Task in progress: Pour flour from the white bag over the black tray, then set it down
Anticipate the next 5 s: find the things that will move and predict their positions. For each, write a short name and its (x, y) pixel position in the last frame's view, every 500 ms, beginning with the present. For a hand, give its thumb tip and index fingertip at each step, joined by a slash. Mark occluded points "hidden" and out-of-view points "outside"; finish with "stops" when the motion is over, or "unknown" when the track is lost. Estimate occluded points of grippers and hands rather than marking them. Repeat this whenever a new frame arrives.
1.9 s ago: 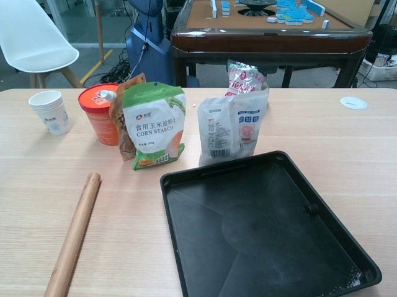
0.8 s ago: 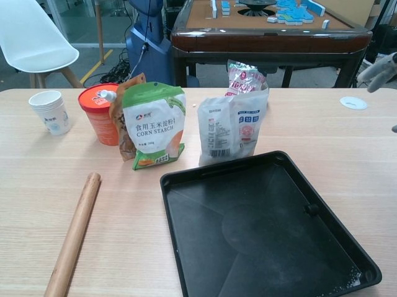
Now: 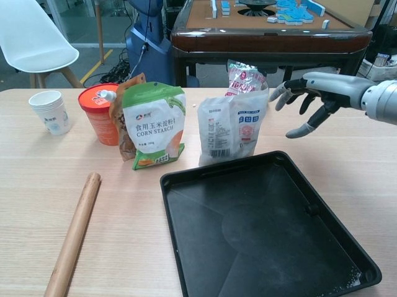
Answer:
white flour bag: (231, 128) (230, 128) (228, 130) (227, 128) (229, 118) (246, 108) (285, 103) (309, 117) (312, 128) (313, 127) (321, 141)
five-fingered robot hand: (287, 135)/(269, 100) (258, 144)/(247, 111) (239, 153)/(236, 121) (235, 148)/(234, 119) (241, 133)/(237, 106) (265, 117)/(254, 89) (305, 102)/(293, 79) (327, 109)/(315, 95) (330, 118)/(318, 108) (332, 118)/(319, 107) (339, 130)/(326, 119)

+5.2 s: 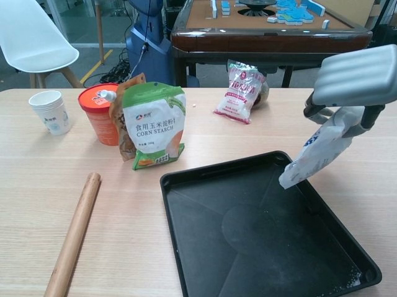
white flour bag: (324, 146) (315, 165) (311, 163) (312, 160) (315, 147) (324, 138) (311, 137) (307, 139) (310, 134) (319, 125) (339, 122)
five-fingered robot hand: (342, 135)/(328, 124) (335, 155)/(321, 144) (333, 154)/(319, 141) (333, 152)/(320, 139) (336, 140)/(324, 127) (347, 126)/(332, 116) (333, 121)/(317, 113) (328, 122)/(313, 115) (331, 124)/(320, 112) (338, 128)/(333, 109) (358, 134)/(348, 105)

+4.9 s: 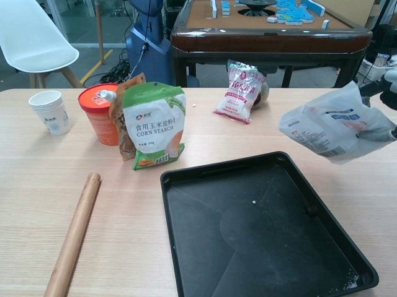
white flour bag: (337, 125) (344, 117) (345, 123) (342, 135) (347, 145) (356, 157) (359, 167) (361, 179) (361, 184) (360, 189) (356, 223)
five-fingered robot hand: (357, 135)/(346, 107) (360, 133)/(356, 103) (357, 139)/(359, 110) (353, 149)/(356, 122) (356, 161)/(361, 132) (359, 176)/(370, 145) (359, 189)/(373, 155) (369, 205)/(381, 160) (387, 216)/(384, 155) outside outside

